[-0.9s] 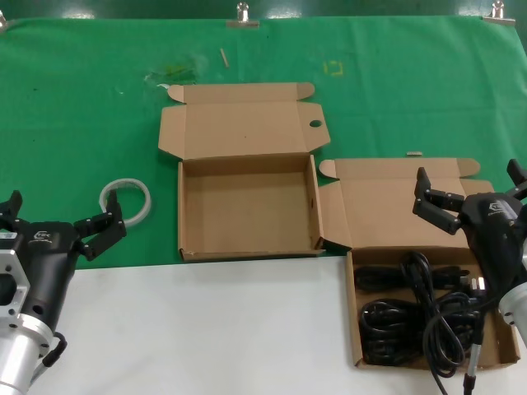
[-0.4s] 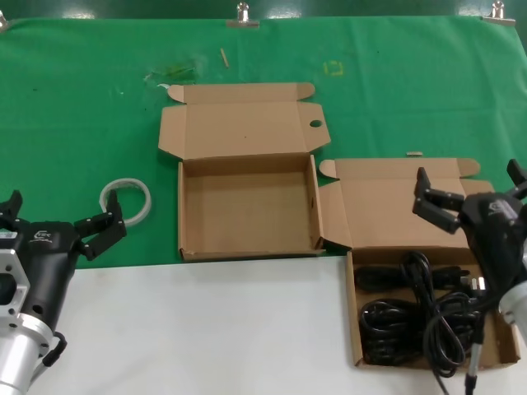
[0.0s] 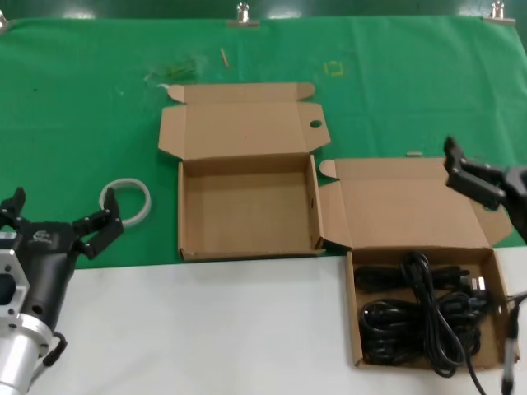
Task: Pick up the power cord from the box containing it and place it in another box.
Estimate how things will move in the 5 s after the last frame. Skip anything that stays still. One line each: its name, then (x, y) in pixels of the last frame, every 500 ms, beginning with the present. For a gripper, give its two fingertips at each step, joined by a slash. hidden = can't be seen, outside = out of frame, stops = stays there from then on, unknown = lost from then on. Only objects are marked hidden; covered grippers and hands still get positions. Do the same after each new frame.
bundled black power cord: (433, 314) (433, 314) (433, 314) (428, 312) (423, 310) (421, 302) (394, 237) (306, 181) (254, 177) (248, 187) (247, 188)
robot's left gripper: (28, 182)/(115, 185) (42, 177)/(105, 179) (60, 173)/(91, 174) (71, 172)/(81, 172) stops
robot's right gripper: (448, 151)/outside (433, 265)/(510, 274) (404, 294)/(463, 295) (396, 299)/(431, 298) (405, 293)/(420, 293) (410, 281)/(422, 281) (400, 229)/(411, 229) (275, 156)/(285, 152) (236, 170)/(245, 164) (251, 186)/(266, 175) (261, 127)/(304, 106)

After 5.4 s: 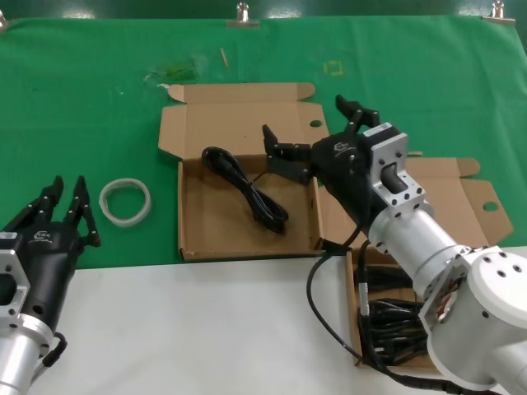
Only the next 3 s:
robot's left gripper: (69, 172)/(83, 173) (55, 174)/(95, 176) (34, 179)/(111, 182) (27, 182)/(116, 186) stops
robot's right gripper: (268, 128)/(330, 102) (292, 130)/(370, 105) (327, 135)/(409, 115) (368, 149)/(451, 134) (410, 171)/(496, 160) (415, 174)/(501, 164) (415, 174)/(501, 164)

